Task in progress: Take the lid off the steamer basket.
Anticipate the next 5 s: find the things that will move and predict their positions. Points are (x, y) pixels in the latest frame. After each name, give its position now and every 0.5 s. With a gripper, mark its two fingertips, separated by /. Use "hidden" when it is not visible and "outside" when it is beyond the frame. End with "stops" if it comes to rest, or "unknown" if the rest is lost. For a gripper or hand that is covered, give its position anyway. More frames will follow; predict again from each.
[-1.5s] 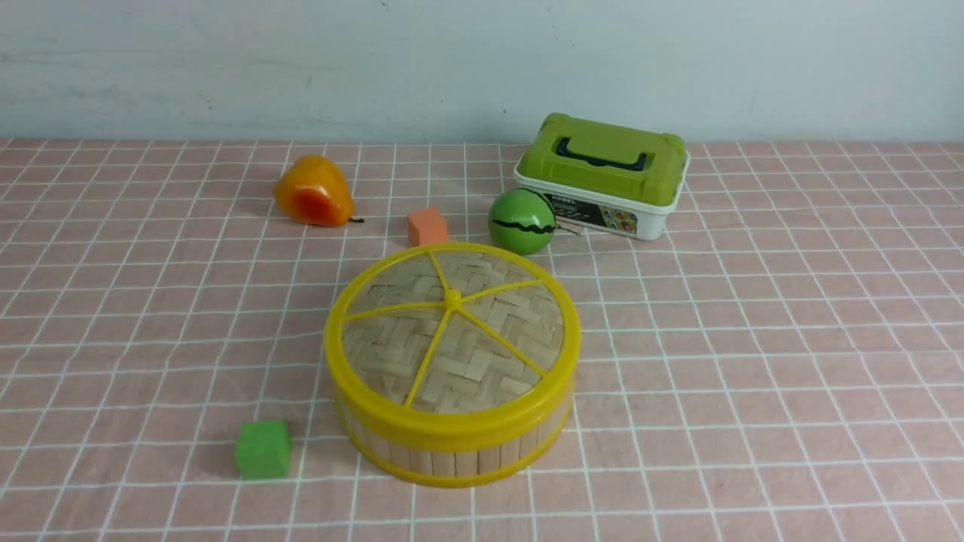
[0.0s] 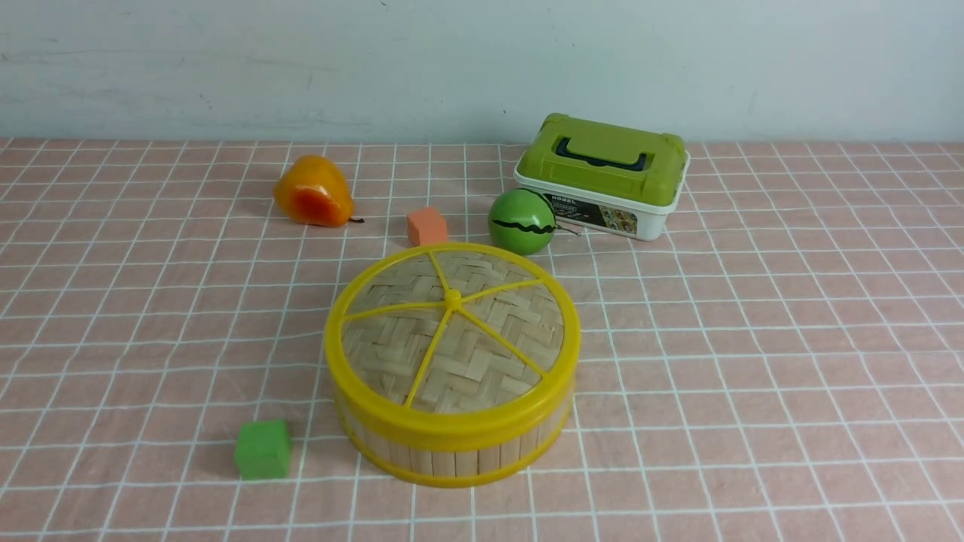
yellow-rimmed woven steamer lid: (452, 339) (452, 339) (452, 339) (452, 339) (452, 339) (452, 339) (460, 332) (554, 292) (790, 257) (751, 342) (735, 376)
robot's right gripper: outside outside outside (842, 285)/(844, 283) (552, 263)/(557, 258) (447, 301)/(483, 270) (439, 302)/(455, 290) (505, 212)/(514, 204) (789, 230)/(800, 225) (736, 325)/(747, 321) (764, 247)/(807, 232)

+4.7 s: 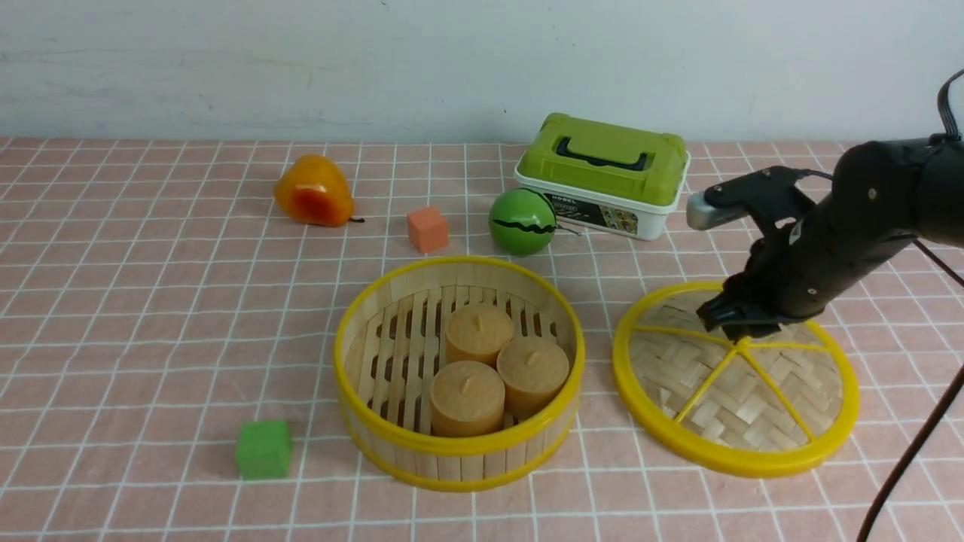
robot's right gripper: (730, 327)/(748, 320) (830, 174)/(874, 159) outside outside outside outside outside stops

